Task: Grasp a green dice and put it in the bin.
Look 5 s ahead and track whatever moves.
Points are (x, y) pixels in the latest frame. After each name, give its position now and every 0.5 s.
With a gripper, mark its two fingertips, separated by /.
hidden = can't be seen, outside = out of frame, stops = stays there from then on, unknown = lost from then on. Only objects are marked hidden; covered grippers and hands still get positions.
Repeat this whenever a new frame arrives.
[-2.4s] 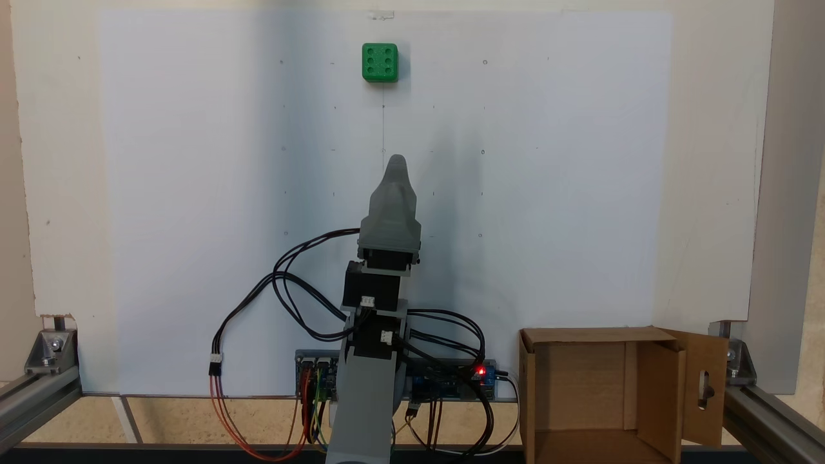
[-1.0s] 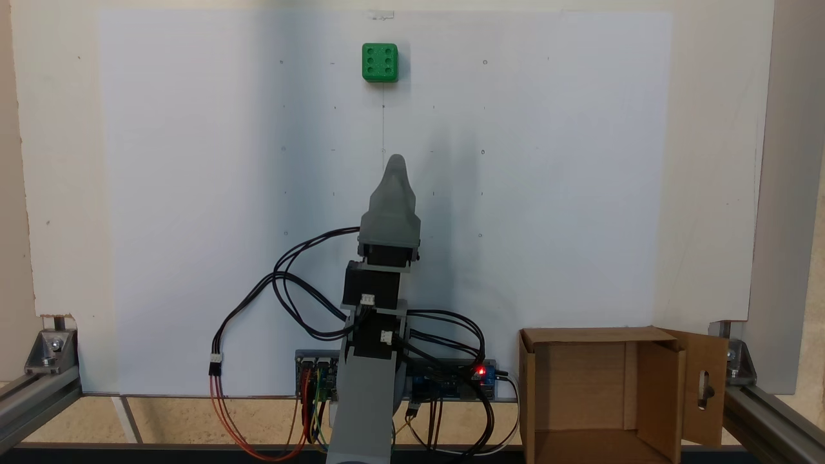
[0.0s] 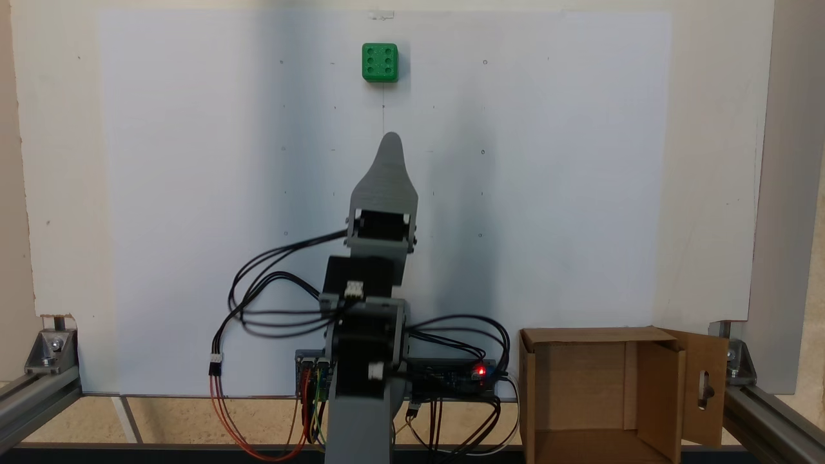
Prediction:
gripper: (387, 105)/(385, 139) (394, 13)/(390, 72) outside/(394, 42) outside/(391, 39) outside/(376, 35) outside/(377, 28) outside/(378, 25) outside/(381, 30) outside/(382, 31) stops

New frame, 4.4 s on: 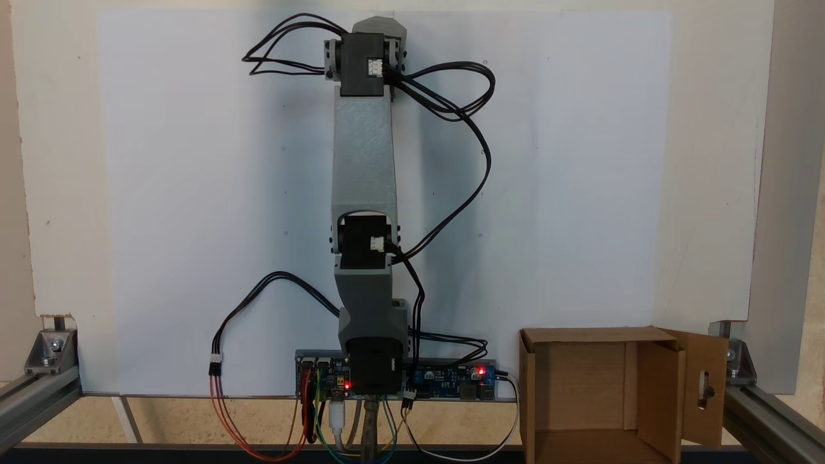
green dice: hidden hidden hidden hidden (496, 173) (562, 286) (600, 383) (601, 392) (610, 383) stops
gripper: outside/(383, 31) outside/(385, 28) outside/(385, 26) (387, 15)/(385, 42) (454, 50)/(443, 78) (693, 282)/(661, 288) (686, 409)/(655, 407) (677, 411)/(650, 409) (696, 421)/(647, 417) (766, 289)/(695, 296) (447, 82)/(440, 125)

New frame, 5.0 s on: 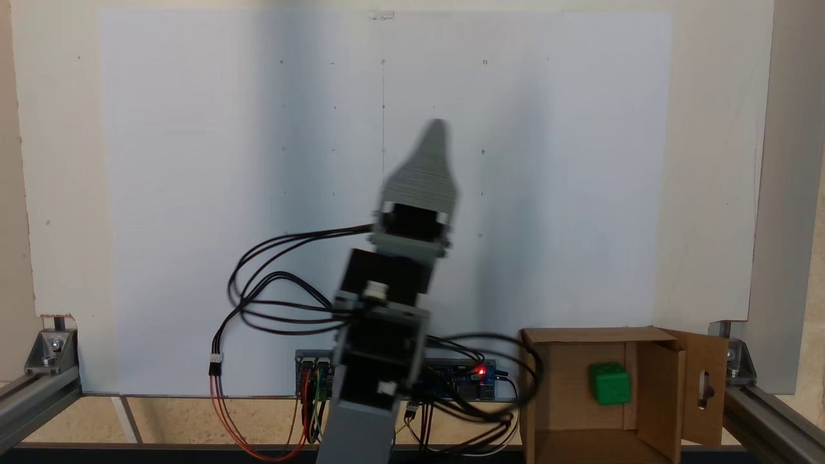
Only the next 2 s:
gripper: (447, 82)/(440, 125) (384, 102)/(391, 129) (376, 120)/(386, 128) (371, 175)/(383, 151) (363, 261)/(377, 209)

